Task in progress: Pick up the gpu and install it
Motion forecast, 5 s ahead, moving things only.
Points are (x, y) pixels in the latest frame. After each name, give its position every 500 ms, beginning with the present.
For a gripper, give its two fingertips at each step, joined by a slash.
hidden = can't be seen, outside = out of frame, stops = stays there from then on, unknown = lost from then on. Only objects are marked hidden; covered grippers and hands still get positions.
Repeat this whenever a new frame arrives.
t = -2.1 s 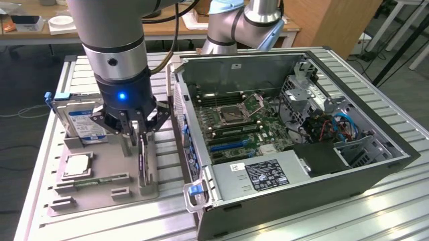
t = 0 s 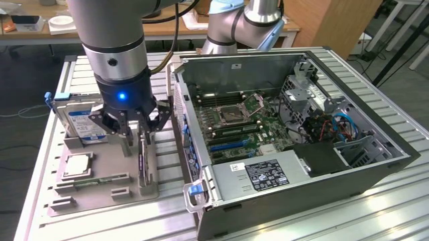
gripper: (148, 141)/(133, 142) (152, 141)/(129, 143) (152, 144)/(130, 145) (153, 146)/(131, 148) (153, 149)/(131, 151) (153, 151)/(132, 153) (153, 151)/(132, 153) (150, 151)/(135, 153) stops

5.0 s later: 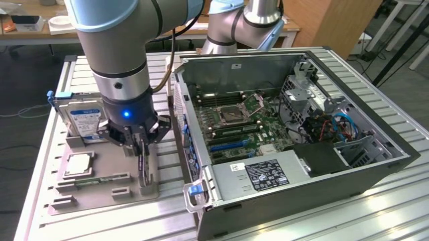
graphics card: (143, 159) (143, 159) (143, 158) (142, 156) (141, 150) (140, 146) (139, 142) (138, 136) (136, 129) (135, 122) (134, 115)
gripper: (147, 152)/(139, 153) (147, 152)/(139, 153) (147, 152)/(139, 153) (146, 148)/(138, 149) (145, 142)/(137, 143) (144, 138)/(135, 138) (144, 134)/(135, 135) (142, 127)/(133, 128) (141, 119)/(131, 119) (139, 110)/(129, 111) (137, 100)/(127, 101)

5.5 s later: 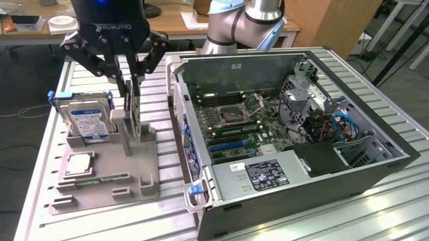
graphics card: (133, 108) (142, 105) (153, 101) (167, 98) (176, 96) (182, 94) (189, 92) (195, 91) (203, 90) (212, 90) (221, 89)
gripper: (136, 93)/(125, 94) (146, 92)/(135, 93) (160, 91)/(150, 91) (173, 90)/(163, 91) (185, 90)/(176, 90) (197, 89)/(188, 90) (201, 88)/(192, 88) (200, 81)/(191, 81) (201, 78)/(192, 79) (212, 78)/(203, 78) (223, 78)/(214, 79)

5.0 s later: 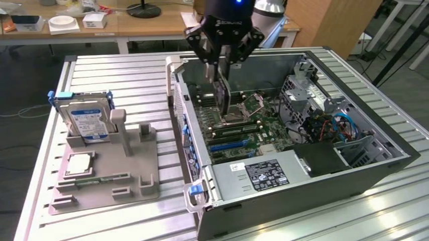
graphics card: (221, 89) (230, 89) (239, 89) (249, 88) stops
gripper: (223, 78)/(214, 79) (233, 79)/(225, 79) (242, 79)/(235, 80) (252, 79)/(244, 80) (255, 79)/(248, 80) (255, 79)/(248, 80) (255, 79)/(248, 80) (255, 79)/(248, 80) (254, 80)/(247, 81) (253, 82)/(246, 83) (252, 83)/(246, 85)

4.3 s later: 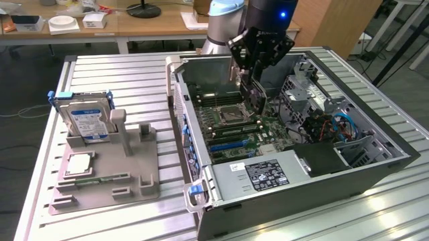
graphics card: (251, 90) (250, 90) (249, 90) (248, 90) (247, 90) (246, 91) (245, 91) (245, 92) stops
gripper: (254, 81)/(247, 82) (253, 83)/(246, 84) (252, 84)/(246, 86) (251, 84)/(245, 87) (251, 85)/(245, 87) (250, 85)/(245, 88) (250, 86)/(245, 89) stops

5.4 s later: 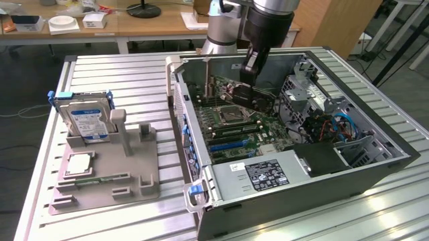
graphics card: (242, 94) (242, 95) (241, 96) (241, 97) (240, 98) (239, 99) (237, 100) stops
gripper: (248, 88)/(245, 92) (247, 89)/(245, 93) (247, 90)/(245, 94) (247, 91)/(245, 95) (246, 92)/(244, 96) (246, 93)/(244, 97) (245, 94)/(244, 99) (245, 94)/(244, 99) (242, 95)/(241, 99) stops

